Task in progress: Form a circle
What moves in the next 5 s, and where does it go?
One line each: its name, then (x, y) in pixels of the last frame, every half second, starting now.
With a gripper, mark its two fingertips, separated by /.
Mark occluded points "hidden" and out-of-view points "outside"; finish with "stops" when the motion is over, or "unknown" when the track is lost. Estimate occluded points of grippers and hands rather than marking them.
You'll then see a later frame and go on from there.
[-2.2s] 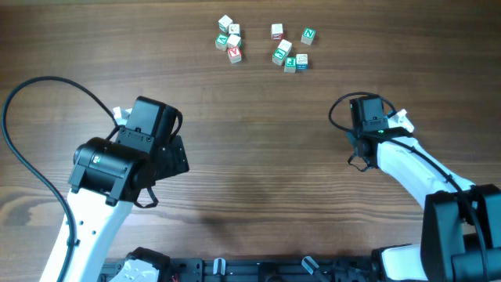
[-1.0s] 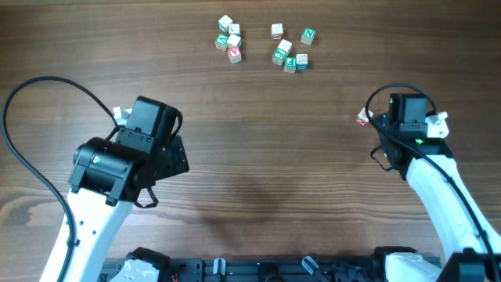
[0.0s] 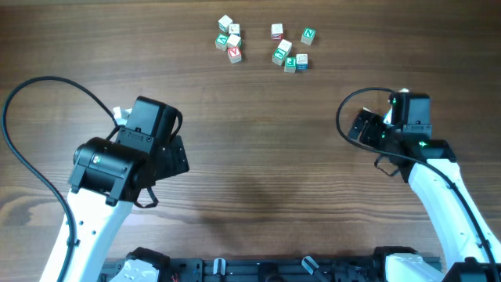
white block with red letter: (364, 117) hidden hidden hidden hidden hidden hidden hidden hidden (355, 125) hidden
robot's right gripper: (356, 120)/(390, 134) (357, 96)/(382, 109) (351, 104)/(372, 122) (352, 107)/(371, 123) (354, 109)/(368, 121) (356, 113)/(366, 122) (358, 117)/(366, 124) (356, 116)/(365, 122) (355, 111)/(368, 118) (348, 106)/(370, 114) (340, 119)/(362, 117)

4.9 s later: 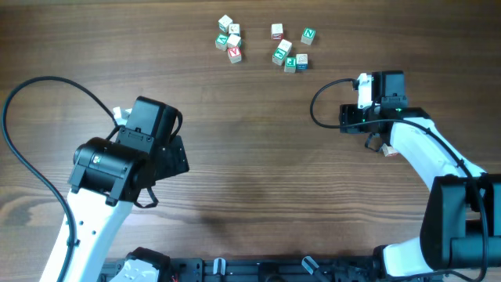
robot's right gripper: (340, 117)/(363, 116) (342, 126)/(356, 125) (351, 125)/(359, 128) (351, 131)/(363, 137) (348, 130)/(370, 140) (350, 129)/(362, 133) (359, 128)/(368, 131) (369, 124)/(377, 128) (364, 122)/(372, 126) stops

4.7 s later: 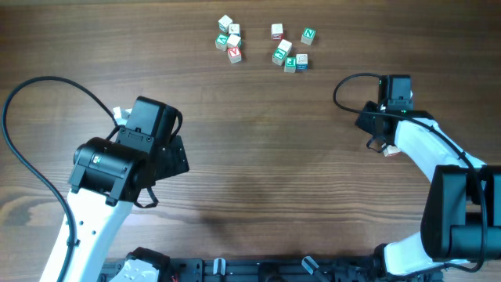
robot's right gripper: (366, 120)/(374, 124) (366, 120)/(374, 125) (366, 119)/(374, 124) (365, 121)/(373, 125) (366, 120)/(374, 125) (364, 121)/(375, 126) (358, 118)/(381, 129) (362, 110)/(388, 122) (410, 122)/(410, 122) (406, 128)/(406, 128) (398, 129)/(398, 129)

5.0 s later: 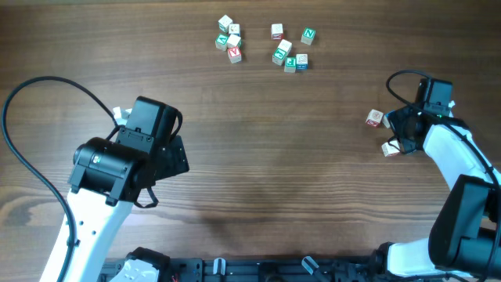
robot's right gripper: (398, 129)/(398, 129) (396, 130)/(396, 131) (408, 123)/(408, 123) (402, 120)/(402, 121) (401, 121)/(401, 121) (405, 113)/(405, 113) (398, 115)/(398, 115) (397, 114)/(397, 114) (399, 115)/(399, 115) (389, 131)/(417, 148) (365, 150)/(397, 151)

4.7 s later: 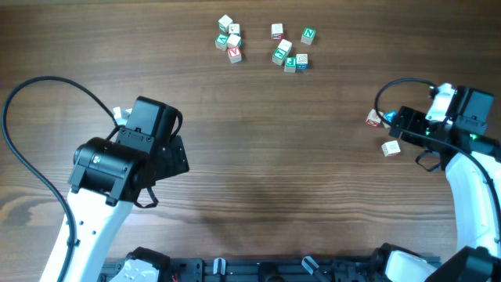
white block with red side: (391, 148) (388, 146) (386, 144) (382, 141) (373, 139) hidden hidden hidden hidden hidden hidden
robot's right gripper: (395, 120)/(428, 132) (380, 153)/(396, 153) (380, 147)/(388, 148) (373, 147)/(380, 149) (376, 134)/(384, 136) (381, 125)/(391, 126) (378, 144)/(388, 146) (369, 145)/(383, 148) (372, 142)/(381, 144) (376, 137)/(385, 139) (372, 138)/(389, 141)

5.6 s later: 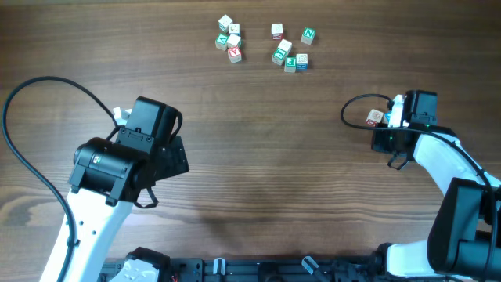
robot's right gripper: (375, 140)/(385, 142) (372, 136)/(389, 139) (376, 142)/(380, 143) (384, 131)/(384, 131) (409, 125)/(409, 125) (399, 132)/(399, 132) (391, 127)/(392, 127) (397, 127)/(398, 127) (391, 117)/(391, 117) (382, 119)/(382, 119) (384, 121)/(385, 121)

